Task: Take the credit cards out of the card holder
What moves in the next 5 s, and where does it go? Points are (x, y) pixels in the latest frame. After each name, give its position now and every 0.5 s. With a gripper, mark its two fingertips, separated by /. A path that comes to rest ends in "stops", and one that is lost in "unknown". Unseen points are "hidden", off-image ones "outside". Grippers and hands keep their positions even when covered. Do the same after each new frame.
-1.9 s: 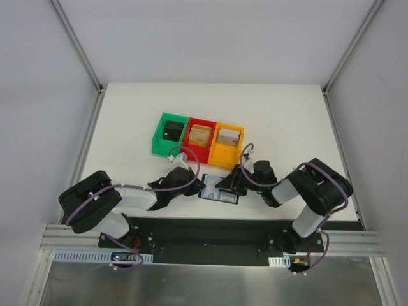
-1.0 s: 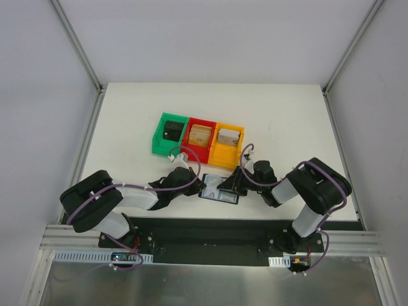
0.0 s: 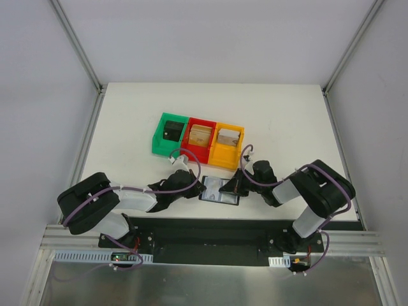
robot's left gripper: (205, 188)/(206, 188) (205, 190)/(205, 190) (205, 191)/(205, 191) (206, 191)/(207, 191) (207, 191)/(207, 191) (206, 191)/(206, 191) (206, 191)/(206, 191) (196, 192)/(200, 192) (215, 188)/(217, 188) (213, 190)/(213, 190) (212, 189)/(213, 189)
robot's right gripper: (219, 189)/(219, 189) (222, 193)/(222, 193) (220, 191)/(223, 192) (220, 191)/(221, 192) (221, 191)/(221, 191) (224, 193)/(224, 193) stops

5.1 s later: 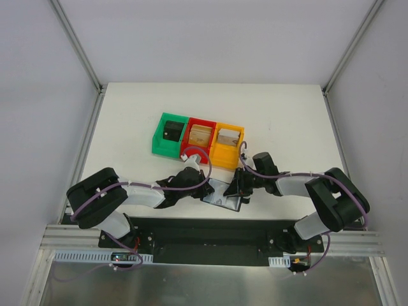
silver credit card: (229, 197) (229, 196) (229, 196) (229, 195) (230, 194) (231, 194) (232, 194) (234, 188) (232, 186) (220, 198) (217, 201)
robot's left gripper: (212, 189)/(213, 189) (213, 189)/(213, 189) (213, 189)/(213, 189) (211, 189)/(211, 189) (210, 189)/(210, 189) (210, 189)/(210, 189) (208, 187)/(216, 186) (203, 184)/(218, 183) (194, 171)/(207, 172) (206, 183)/(210, 192) (211, 190)/(211, 194)
robot's right gripper: (224, 194)/(226, 194) (223, 191)/(225, 191) (224, 190)/(224, 190) (225, 190)/(225, 190) (229, 190)/(229, 190) (233, 193)/(233, 193) (236, 194)/(236, 194) (236, 186)/(236, 186) (236, 181)/(236, 181) (223, 196)/(223, 196) (220, 198)/(220, 198)

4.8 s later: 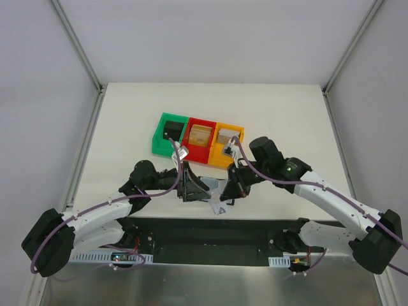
silver credit card: (217, 201) (216, 201) (215, 197) (214, 191) (214, 189) (213, 189) (213, 189) (217, 181) (233, 162) hidden hidden
robot's left gripper: (209, 188)/(210, 195) (212, 195)/(212, 196) (211, 190)/(211, 190) (208, 184)/(208, 184) (207, 183)/(207, 183) (207, 183)/(207, 183) (207, 182)/(207, 183) (192, 171)/(195, 177) (177, 170)/(184, 172) (180, 174)/(188, 175) (180, 175)/(188, 176)
robot's right gripper: (221, 199)/(221, 199) (219, 199)/(219, 199) (219, 192)/(221, 189) (217, 184)/(219, 182) (216, 181)/(217, 180) (216, 184)/(217, 183) (216, 185)/(216, 185) (222, 178)/(222, 178) (236, 161)/(236, 161) (229, 149)/(229, 149) (229, 143)/(229, 143)

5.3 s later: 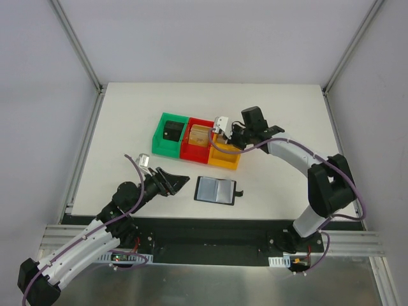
robot's left gripper: (180, 176)/(188, 176) (180, 176)/(188, 177) (180, 176)/(188, 177) (180, 178)/(188, 178) (180, 178)/(188, 178) (179, 179)/(188, 179) (179, 179)/(188, 179) (179, 180)/(189, 180) (178, 188)/(189, 186) (182, 190)/(192, 187) (196, 191)/(203, 190)
robot's right gripper: (228, 142)/(228, 142) (227, 142)/(227, 142) (228, 145)/(228, 145) (228, 145)/(228, 145) (229, 144)/(229, 144) (229, 139)/(229, 138) (230, 135)/(230, 134) (228, 126)/(230, 123) (219, 173)/(237, 159) (225, 179)/(239, 174) (224, 192)/(224, 191)

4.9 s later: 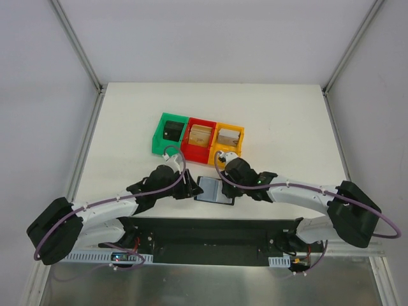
robot's left gripper: (195, 191)/(203, 190) (199, 188)/(207, 187) (203, 187)/(211, 186) (201, 189)/(210, 188) (207, 191)/(216, 191) (211, 192)/(218, 192) (208, 190)/(216, 190) (210, 189)/(217, 189) (222, 188)/(228, 189) (218, 189)/(225, 190) (216, 190)/(226, 193)
robot's right gripper: (223, 191)/(224, 191) (229, 195)/(230, 195) (229, 195)/(230, 195) (228, 195)/(230, 195) (228, 195)/(230, 195) (229, 196)/(233, 194) (231, 196)/(238, 194) (231, 196)/(238, 194) (232, 194)/(241, 192) stops

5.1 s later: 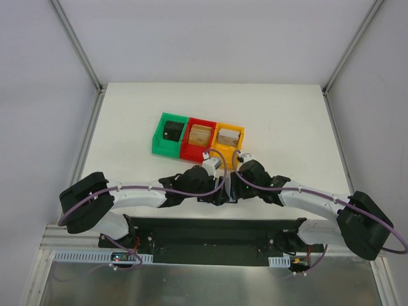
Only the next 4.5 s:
robot's left gripper: (218, 192)/(229, 198) (216, 191)/(228, 199) (216, 190)/(228, 199) (213, 186)/(226, 194) (209, 186)/(221, 193) (202, 190)/(215, 196) (215, 187)/(227, 196) (210, 182)/(222, 191) (204, 184)/(216, 191) (202, 185)/(213, 191)
robot's right gripper: (230, 193)/(241, 191) (231, 193)/(241, 191) (230, 193)/(241, 192) (230, 193)/(241, 191) (230, 193)/(241, 191) (230, 193)/(241, 191) (230, 193)/(241, 191) (230, 193)/(241, 192) (229, 192)/(240, 191) (233, 185)/(244, 185)

